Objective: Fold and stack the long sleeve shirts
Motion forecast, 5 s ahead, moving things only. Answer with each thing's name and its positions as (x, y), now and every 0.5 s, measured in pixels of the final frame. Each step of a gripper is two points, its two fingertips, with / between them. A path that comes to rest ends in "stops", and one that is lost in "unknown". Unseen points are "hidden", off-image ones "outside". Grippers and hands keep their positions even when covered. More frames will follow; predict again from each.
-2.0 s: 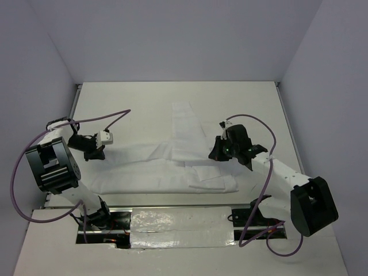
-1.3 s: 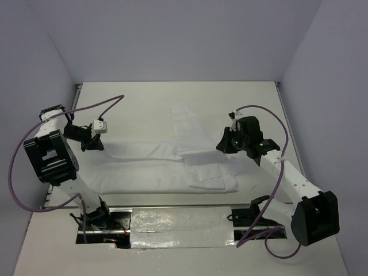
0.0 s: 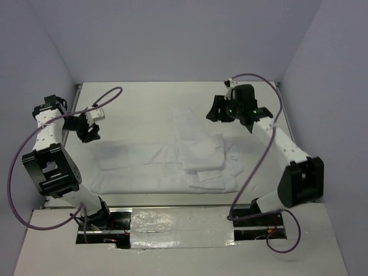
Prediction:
robot's left gripper: (97, 127)/(101, 137) (114, 126)/(120, 133) (127, 115)/(135, 120) (162, 104)/(172, 108) (174, 111)/(185, 115) (186, 117)/(186, 117) (193, 116)/(193, 116) (198, 125)/(198, 125) (194, 154)/(194, 154) (189, 161)/(181, 167) (184, 163)/(175, 169)
robot's right gripper: (207, 117)/(216, 117) (189, 109)/(199, 112) (182, 115)/(188, 115) (188, 117)/(196, 117) (196, 115)/(205, 116) (203, 116)/(211, 117) (209, 120)/(216, 120) (219, 130)/(226, 131) (219, 139)/(227, 140) (211, 145)/(221, 146) (204, 154)/(205, 154)

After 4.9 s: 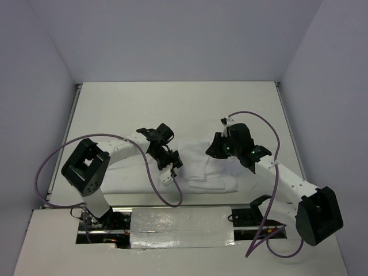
white long sleeve shirt: (168, 167) (168, 167) (168, 167) (168, 166) (168, 164) (169, 151) (177, 141) (177, 141) (185, 140) stops
robot's left gripper: (183, 165)/(174, 171) (181, 139)/(177, 150) (122, 127)/(128, 136) (95, 139)/(103, 145) (93, 141)/(101, 146) (90, 136)/(98, 140) (118, 156)/(123, 163) (135, 161)/(138, 169) (160, 170)/(159, 180) (149, 161)/(146, 174) (163, 173)/(151, 185)
robot's right gripper: (206, 152)/(208, 152) (206, 156)/(206, 156) (208, 151)/(215, 152) (223, 175)/(235, 182) (229, 183)/(229, 183) (229, 126)/(229, 126) (230, 101)/(237, 106) (220, 111)/(221, 112) (208, 93)/(211, 97) (222, 98)/(233, 104) (217, 157)/(229, 161)

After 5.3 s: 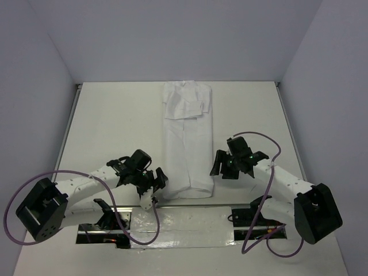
white long sleeve shirt: (187, 140) (187, 140) (187, 132) (188, 121) (188, 113) (188, 110) stops
robot's left gripper: (168, 180)/(155, 190) (169, 188)/(164, 191) (174, 178)/(174, 178) (170, 140)/(170, 140) (169, 110)/(169, 110) (170, 100)/(170, 100) (167, 94)/(169, 96) (156, 72)/(168, 80) (162, 87)/(173, 96) (158, 88)/(169, 91) (164, 93)/(170, 94)
robot's right gripper: (210, 174)/(222, 177) (203, 181)/(213, 184) (205, 177)/(205, 177) (206, 138)/(206, 138) (206, 114)/(206, 114) (206, 106)/(206, 106) (203, 99)/(205, 100) (212, 81)/(219, 85) (206, 100)/(215, 103) (204, 86)/(213, 88) (200, 85)/(207, 87)

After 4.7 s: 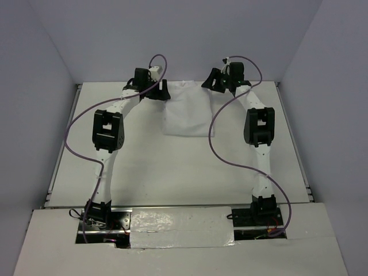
white long sleeve shirt: (188, 109) (188, 109) (188, 110) (188, 114) (187, 127) (187, 139) stops
robot's left gripper: (160, 96)/(170, 97) (167, 91)/(169, 92) (172, 94)/(172, 94) (173, 101)/(173, 101) (169, 152)/(169, 152) (167, 168)/(155, 180) (166, 164)/(157, 174) (172, 180)/(160, 189) (171, 186)/(169, 187) (173, 185)/(171, 186) (175, 167)/(175, 168)
robot's right gripper: (201, 86)/(210, 89) (199, 87)/(205, 89) (202, 90)/(202, 90) (196, 106)/(196, 106) (196, 154)/(196, 154) (197, 173)/(202, 168) (192, 152)/(194, 151) (196, 161)/(204, 160) (193, 158)/(193, 158) (170, 156)/(170, 156) (170, 158)/(170, 158)

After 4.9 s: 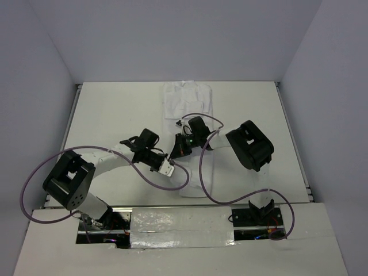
white long sleeve shirt: (188, 138) (189, 135) (189, 135) (189, 135) (189, 135) (189, 134) (188, 130) (188, 124) (187, 121) stops
robot's left gripper: (174, 171)/(174, 172) (178, 158)/(178, 158) (177, 158)/(177, 158) (177, 157)/(177, 157) (177, 157)/(177, 157) (177, 156)/(177, 156) (176, 154)/(176, 154) (174, 142)/(174, 142) (169, 133)/(169, 133) (166, 129)/(166, 129) (166, 128)/(166, 128)
robot's right gripper: (170, 158)/(170, 158) (169, 152)/(172, 151) (196, 139)/(205, 132) (200, 195)/(203, 175) (203, 191)/(208, 172) (201, 185)/(205, 172) (205, 173)/(205, 173) (204, 144)/(204, 144) (202, 129)/(202, 129) (203, 124)/(203, 124) (204, 120)/(204, 119)

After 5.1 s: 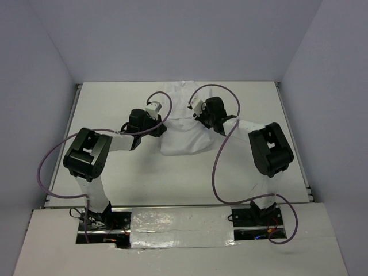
white long sleeve shirt: (187, 118) (187, 118) (187, 119) (187, 119) (187, 119) (187, 119) (187, 119) (187, 119) (187, 119) (188, 122) (190, 127)
robot's left gripper: (165, 127)/(166, 128) (163, 121)/(170, 124) (163, 117)/(168, 120) (167, 126)/(168, 126) (166, 123)/(171, 125) (175, 109)/(179, 116) (176, 146)/(178, 151) (179, 140)/(181, 149) (172, 153)/(168, 165) (171, 152)/(169, 157) (169, 155)/(169, 155)
robot's right gripper: (203, 120)/(206, 117) (203, 113)/(213, 105) (196, 133)/(196, 133) (206, 150)/(206, 150) (208, 151)/(208, 151) (200, 129)/(201, 129) (206, 134)/(206, 134) (208, 130)/(213, 131) (211, 148)/(219, 150) (207, 153)/(212, 155) (209, 155)/(209, 155)

